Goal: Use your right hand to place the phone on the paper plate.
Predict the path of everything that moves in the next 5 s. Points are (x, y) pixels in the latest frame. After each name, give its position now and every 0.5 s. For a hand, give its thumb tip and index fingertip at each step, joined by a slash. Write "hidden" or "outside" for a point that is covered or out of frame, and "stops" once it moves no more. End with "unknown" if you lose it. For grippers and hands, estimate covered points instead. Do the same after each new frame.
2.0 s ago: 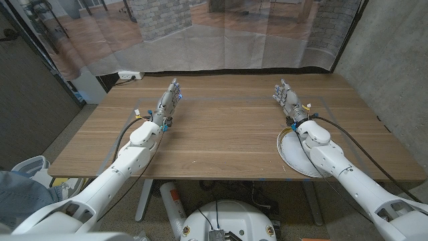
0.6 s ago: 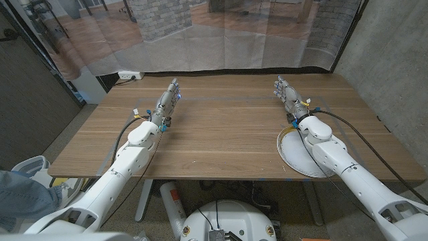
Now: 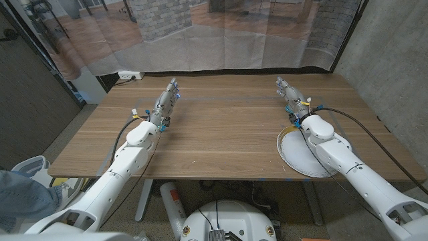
right robot hand: (278, 77)/(277, 82) (280, 76)/(279, 80) (281, 76)/(282, 77) (280, 77)/(282, 77) (280, 78)/(284, 77) (280, 79)/(286, 78) (281, 80)/(288, 78) (283, 82)/(290, 79) (283, 84)/(292, 80) (283, 87)/(291, 81) (282, 89)/(290, 82)

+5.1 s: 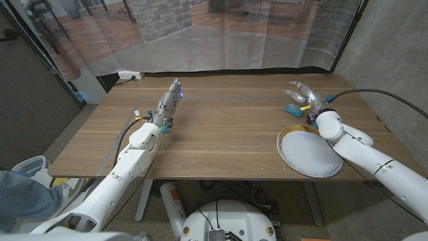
right robot hand: (282, 90)/(290, 82) (282, 92)/(290, 83) (282, 95)/(290, 84) (282, 97)/(290, 85) (283, 99)/(290, 87) (283, 101)/(290, 88) (284, 103)/(291, 91) (285, 104)/(292, 92) (286, 106)/(294, 94) (286, 107)/(294, 96) (287, 109)/(294, 98)

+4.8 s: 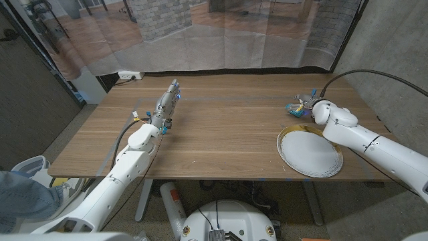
robot's right hand: (288, 104) (289, 105) (289, 107) (289, 108) (289, 109) (290, 111) (292, 111) (293, 111) (292, 110) (293, 106) (293, 105)

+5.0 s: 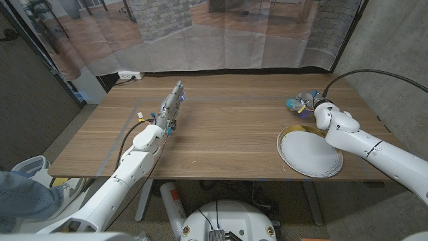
teal toy phone: (296, 103) (297, 102) (298, 102) (298, 101) (298, 101) (299, 104) (301, 106) (303, 108) (305, 110) (305, 113) (305, 116)
right robot hand: (290, 109)/(296, 96) (292, 108)/(297, 96) (292, 108)/(297, 95) (292, 108)/(297, 94) (293, 108)/(297, 94) (294, 111)/(298, 97) (296, 113)/(300, 99) (297, 115)/(302, 101) (299, 118)/(303, 103) (300, 121)/(304, 106) (299, 124)/(304, 109)

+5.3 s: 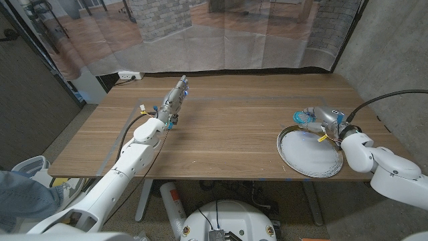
teal toy phone: (305, 117) (305, 122) (307, 126) (308, 131) (307, 136) (307, 140) stops
right robot hand: (299, 125)/(304, 110) (299, 130)/(304, 114) (300, 134)/(305, 119) (301, 139)/(306, 124) (301, 144)/(306, 129) (301, 148)/(305, 133) stops

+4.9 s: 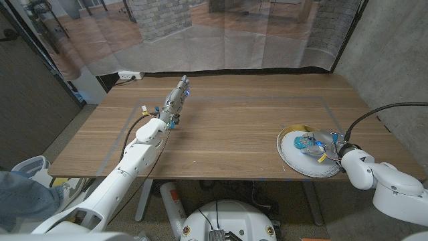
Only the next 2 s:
right robot hand: (301, 151)/(304, 135) (301, 151)/(303, 135) (300, 150)/(302, 134) (299, 146)/(301, 129) (299, 140)/(303, 123)

